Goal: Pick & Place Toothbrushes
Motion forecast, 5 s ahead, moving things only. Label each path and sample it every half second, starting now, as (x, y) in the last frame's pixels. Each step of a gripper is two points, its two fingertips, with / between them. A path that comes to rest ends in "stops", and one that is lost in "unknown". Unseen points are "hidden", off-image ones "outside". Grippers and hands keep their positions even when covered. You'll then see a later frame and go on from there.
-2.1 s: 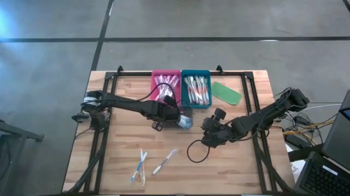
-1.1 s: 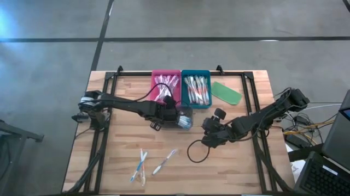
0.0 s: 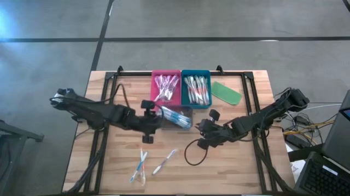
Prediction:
purple wrapped toothbrush: (165, 162) (165, 162) (165, 162) (165, 162) (165, 162) (166, 161) (167, 160) (166, 163) (161, 145) (163, 122) (164, 99)
robot's left gripper: (161, 117)/(161, 124) (161, 143)/(160, 150) (159, 148)/(159, 154) (159, 161)/(159, 166) (163, 160)/(164, 165) (164, 159)/(164, 162) (165, 159)/(165, 160) (164, 162)/(164, 163) (160, 147)/(160, 148) (157, 106)/(157, 107) (161, 73)/(162, 74)

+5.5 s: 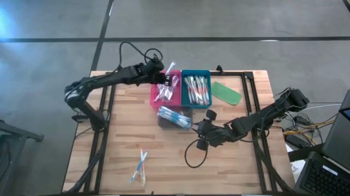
purple wrapped toothbrush: (166, 76) (165, 82) (164, 87) stops
robot's left gripper: (164, 77)/(165, 77) (163, 84)/(164, 84) (163, 87)/(163, 87) (161, 87)/(163, 88) (160, 83)/(165, 86) (164, 83)/(168, 87) (160, 115)/(160, 122) (148, 144)/(147, 152) (145, 150)/(148, 157) stops

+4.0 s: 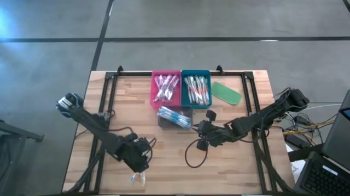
blue wrapped toothbrush: (139, 167) (139, 167) (139, 167) hidden hidden hidden (176, 121) hidden (174, 116) stops
robot's left gripper: (145, 150)/(148, 157) (145, 151)/(148, 157) (146, 151)/(148, 156) (149, 154)/(150, 155) (156, 152)/(156, 154) (174, 135)/(173, 136) (182, 115)/(181, 117) (187, 118)/(187, 120) (187, 120)/(186, 121) (187, 119)/(187, 121) (188, 117)/(185, 122)
robot's right gripper: (192, 128)/(192, 126) (192, 128)/(192, 126) (191, 129)/(193, 125) (191, 129)/(193, 124) (191, 129)/(193, 124) (203, 108)/(204, 106) (218, 88)/(220, 85) (220, 84)/(224, 81) stops

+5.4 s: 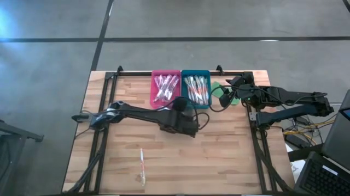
orange wrapped toothbrush: (143, 167) (143, 167) (143, 167) (143, 167) (143, 167) (143, 167) (143, 166) (152, 168) (167, 156) (169, 133) (174, 131)
robot's left gripper: (179, 106)/(177, 111) (168, 119)/(167, 126) (152, 145)/(148, 150) (145, 146)/(140, 148) (143, 153)/(139, 154) (144, 157)/(141, 158) (143, 157)/(141, 158) (150, 165)/(149, 165) (167, 155)/(166, 156) (176, 130)/(176, 131) (180, 123)/(179, 124)
robot's right gripper: (220, 86)/(225, 81) (220, 86)/(225, 82) (221, 86)/(225, 82) (220, 86)/(224, 83) (219, 87)/(225, 82) (219, 88)/(224, 83) (219, 87)/(224, 83) (219, 88)/(224, 83) (216, 100)/(220, 95) (205, 112)/(206, 107) (204, 120)/(204, 116)

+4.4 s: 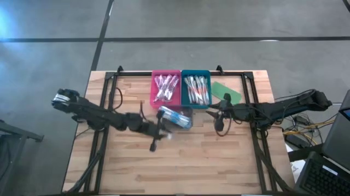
orange wrapped toothbrush: (167, 134) (173, 132) (179, 129) (185, 127) (184, 126) (183, 126) (185, 120) (191, 92) (196, 80) (198, 84) (197, 87)
robot's left gripper: (176, 136)/(176, 137) (178, 123)/(178, 124) (187, 124)/(187, 125) (187, 125)/(187, 126) (187, 126)/(187, 127) (187, 125)/(187, 128) (184, 123)/(182, 131) (165, 111)/(165, 120) stops
robot's right gripper: (206, 110)/(208, 106) (205, 117)/(205, 113) (193, 126)/(193, 123) (185, 130)/(184, 124) (182, 128)/(182, 125) (183, 126)/(183, 125) (183, 125)/(183, 125) (189, 97)/(190, 96) (195, 82)/(195, 82) (196, 88)/(197, 88) (198, 90)/(199, 90)

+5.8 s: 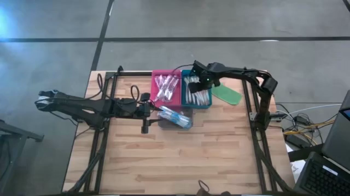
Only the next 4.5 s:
robot's left gripper: (163, 110)/(163, 119) (163, 110)/(163, 119) (155, 110)/(155, 119) (146, 111)/(146, 119) (145, 111)/(145, 119) (140, 110)/(140, 118) stops
robot's right gripper: (198, 91)/(201, 90) (197, 87)/(201, 85) (195, 87)/(195, 87) (203, 102)/(203, 102) (215, 107)/(215, 107) (219, 111)/(219, 111) (220, 112)/(220, 112) stops

